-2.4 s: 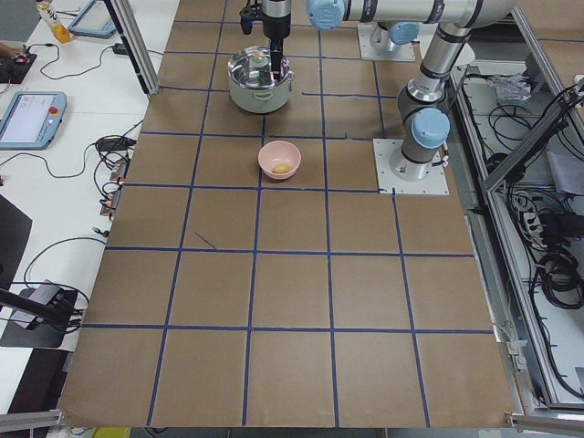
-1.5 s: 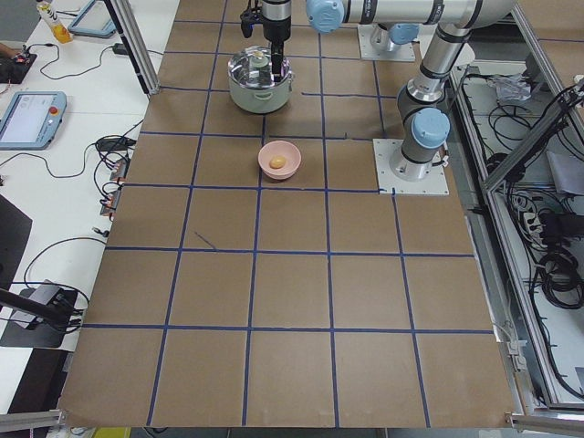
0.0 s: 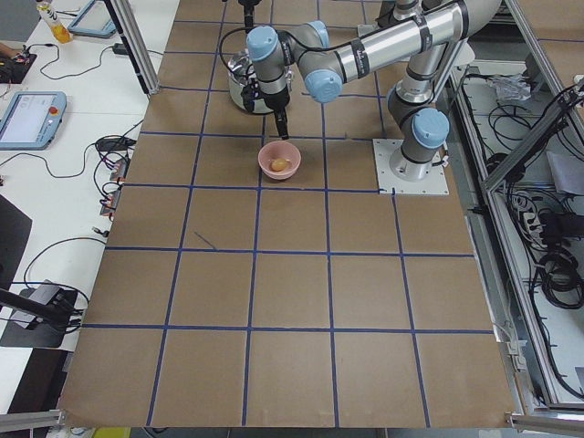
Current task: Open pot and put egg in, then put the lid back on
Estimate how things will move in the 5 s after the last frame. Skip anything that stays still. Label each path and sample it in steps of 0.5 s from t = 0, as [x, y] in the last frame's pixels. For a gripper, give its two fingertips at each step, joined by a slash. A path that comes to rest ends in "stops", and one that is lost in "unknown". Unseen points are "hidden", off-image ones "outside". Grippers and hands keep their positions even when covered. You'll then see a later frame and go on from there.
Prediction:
glass pot lid: [259, 67] [259, 67] [259, 67] [259, 67] [259, 67] [259, 64] [261, 50] [270, 22] [276, 1] hidden hidden
robot's left gripper: [286, 139]/[284, 119] [287, 153]/[285, 133] [288, 166]/[285, 147] [285, 169]/[283, 151] [283, 170]/[281, 151] [281, 170]/[279, 151] stops
robot's right gripper: [251, 43]/[252, 31] [258, 63]/[259, 50] [257, 65]/[258, 52] [254, 65]/[257, 52] [256, 66]/[257, 55] [256, 64]/[258, 57] [263, 38]/[264, 31] [276, 11]/[277, 4] outside outside outside

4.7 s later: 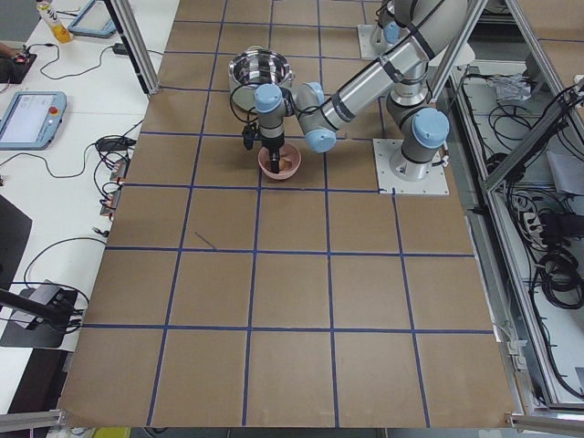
brown egg: [283, 164] [281, 164] [278, 164] [276, 163] [274, 165] [272, 164] [269, 161] [265, 156] [256, 119] [248, 87] hidden
robot's left gripper: [278, 173]/[277, 155] [278, 174]/[277, 155] [281, 174]/[280, 157] [279, 172]/[278, 160] [278, 171]/[277, 161] [277, 170]/[277, 161] [276, 170]/[275, 160] [268, 163]/[268, 154] [257, 131]/[256, 121] [252, 93]/[251, 83] [256, 81]/[255, 71]

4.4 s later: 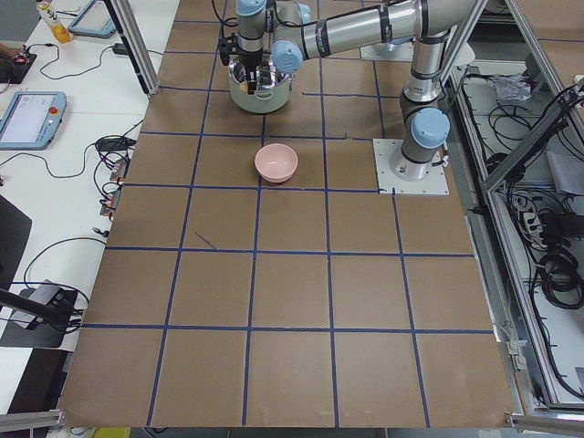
glass pot lid: hidden hidden hidden hidden hidden hidden hidden hidden [265, 45] [261, 59] [260, 63]
robot's left gripper: [252, 96]/[251, 86] [256, 81]/[255, 71] [260, 84]/[259, 75] [260, 85]/[260, 70] [258, 82]/[257, 65] [267, 88]/[266, 70] [279, 87]/[278, 70] [278, 80]/[278, 63] stops
robot's right gripper: outside outside outside outside outside outside outside [260, 18]/[261, 12] [262, 47]/[263, 40] [257, 56]/[259, 49] [257, 60]/[258, 53]

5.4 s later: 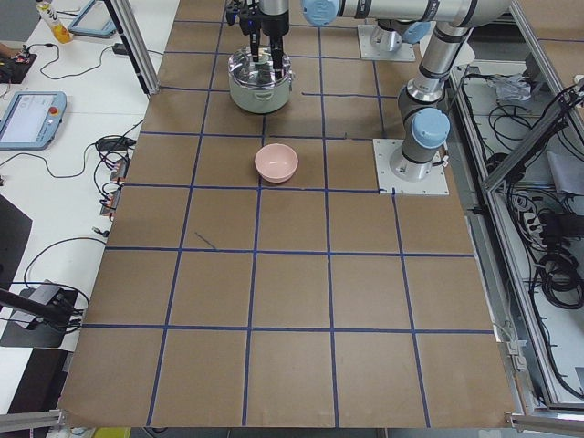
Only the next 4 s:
robot's right gripper: [257, 62]/[258, 55] [257, 63]/[257, 56] [256, 64]/[257, 57] [255, 64]/[256, 57] [256, 64]/[257, 57] [259, 54]/[260, 41] [274, 18]/[275, 5] outside outside

